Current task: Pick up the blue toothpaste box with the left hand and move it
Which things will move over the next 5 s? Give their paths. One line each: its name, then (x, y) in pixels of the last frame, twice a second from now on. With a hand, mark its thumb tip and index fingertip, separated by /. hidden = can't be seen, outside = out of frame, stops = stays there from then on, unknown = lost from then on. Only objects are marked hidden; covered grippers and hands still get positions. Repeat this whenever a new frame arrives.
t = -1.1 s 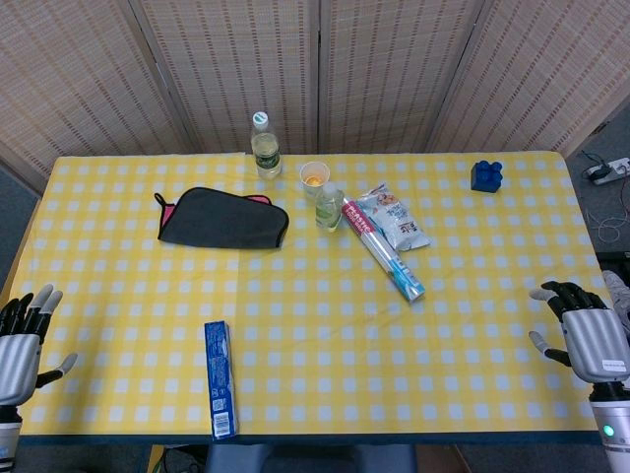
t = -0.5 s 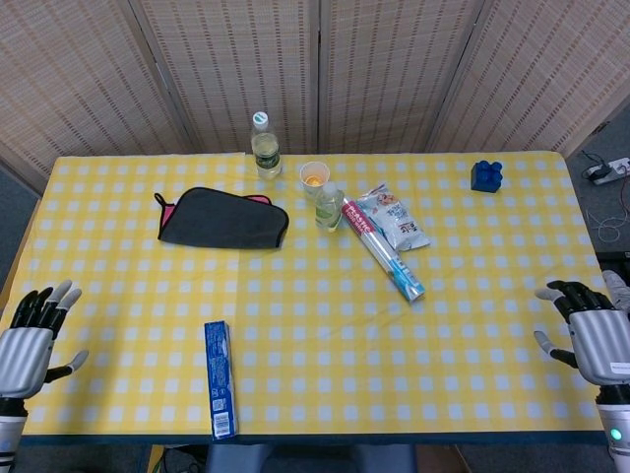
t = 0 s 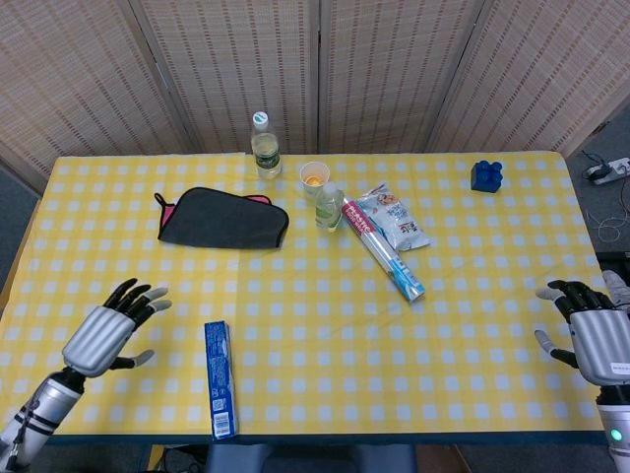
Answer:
blue toothpaste box: (220, 380) (220, 380) (219, 380) (202, 376) (181, 370) (181, 370) (181, 370) (176, 374) (179, 340) (168, 291) (146, 261)
left hand: (153, 352)/(170, 304) (235, 382)/(256, 335) (244, 382)/(259, 339) (213, 365)/(218, 327) (174, 355)/(181, 319) (147, 362)/(178, 323) (149, 370)/(182, 334) (152, 370)/(179, 342) (151, 342)/(171, 314) (147, 298)/(163, 268) (140, 273)/(154, 241)
right hand: (537, 332)/(537, 293) (541, 333)/(542, 295) (546, 334)/(547, 296) (546, 335)/(547, 296) (543, 335)/(544, 296) (541, 334)/(541, 296) (539, 336)/(537, 297) (541, 337)/(540, 299) (543, 337)/(544, 299) (548, 337)/(549, 299) (552, 337)/(553, 299)

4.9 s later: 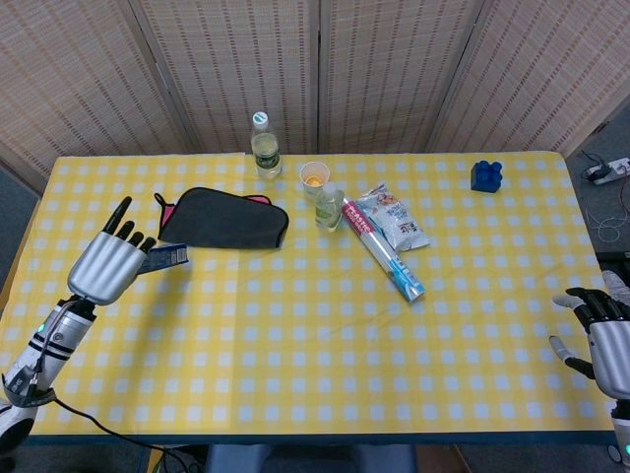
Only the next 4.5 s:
blue toothpaste box: (146, 261) (145, 261) (136, 250) (113, 227) (104, 224) (105, 222) (110, 228) (133, 239) (170, 273) (203, 324)
white toothpaste tube: hidden hidden (161, 250) (166, 238) (168, 237) (169, 236) (170, 240) (180, 281) (184, 297) (184, 297)
left hand: (141, 273)/(155, 241) (136, 274)/(152, 239) (126, 269)/(145, 228) (98, 250)/(108, 205) (89, 246)/(94, 202) (90, 244)/(95, 199) (105, 244)/(110, 203) (126, 255)/(132, 215) (159, 286)/(169, 248) (185, 333)/(200, 296)

